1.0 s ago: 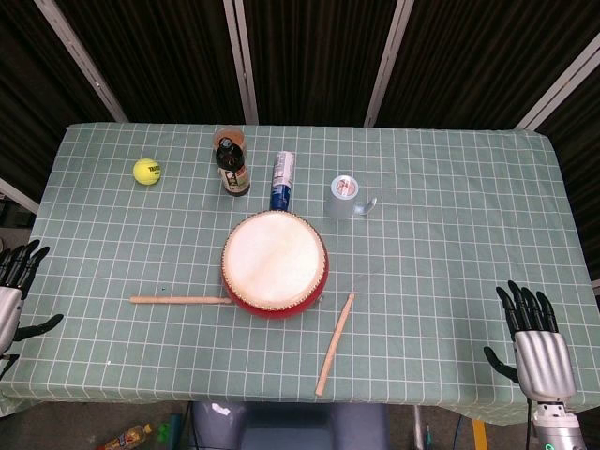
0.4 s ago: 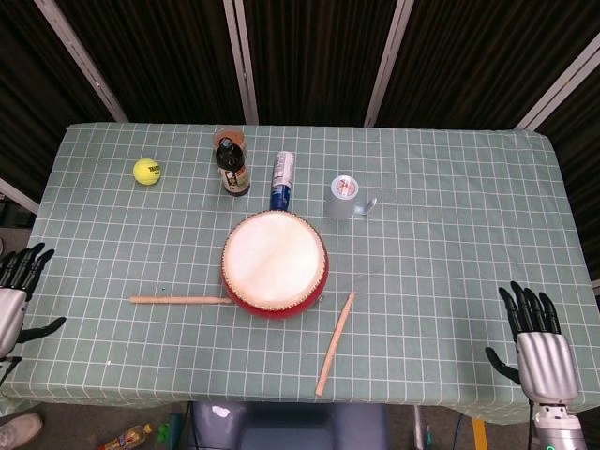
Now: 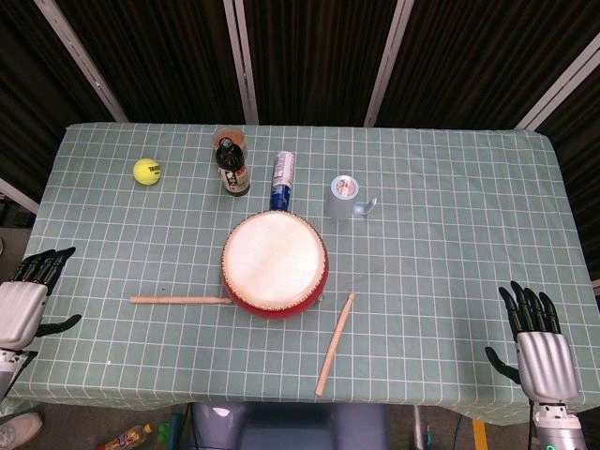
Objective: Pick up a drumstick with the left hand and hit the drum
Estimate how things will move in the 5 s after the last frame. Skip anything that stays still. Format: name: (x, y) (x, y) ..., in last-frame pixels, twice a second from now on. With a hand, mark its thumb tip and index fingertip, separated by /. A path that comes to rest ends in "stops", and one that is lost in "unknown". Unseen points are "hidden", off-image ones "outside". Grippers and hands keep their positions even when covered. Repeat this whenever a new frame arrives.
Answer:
wooden drumstick: (181, 300) (181, 300) (181, 300) (181, 300) (181, 300) (181, 301) (182, 297) (176, 265) (202, 226) (211, 230) (197, 251)
left robot hand: (81, 316)/(75, 248) (133, 299)/(132, 274) (168, 305)/(169, 288) (175, 308)/(177, 294) (172, 307)/(174, 296) (172, 306)/(173, 297) (172, 300)/(173, 292) (162, 268)/(163, 259) (188, 230)/(189, 220) (200, 236)/(201, 226) (188, 256)/(189, 247)

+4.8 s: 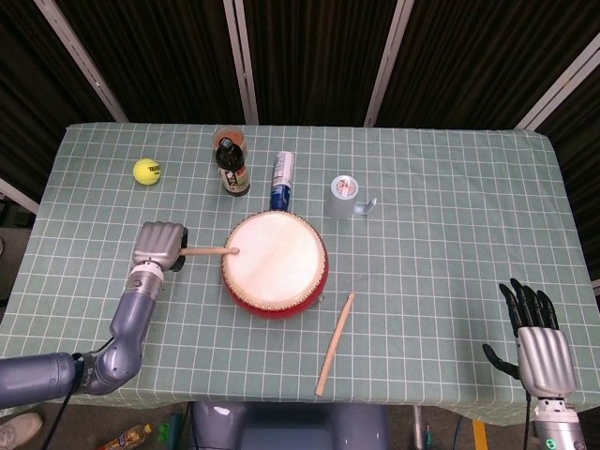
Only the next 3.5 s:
wooden drumstick: (191, 251) (207, 252) (214, 253) (186, 257) (156, 271) (165, 292) (191, 293) (196, 294)
left robot hand: (183, 257)/(184, 247) (195, 255)/(197, 246) (200, 255)/(203, 246) (177, 260)/(178, 252) (152, 274)/(154, 267) (168, 298)/(172, 291) (168, 309)/(181, 270) (125, 306)/(130, 243)

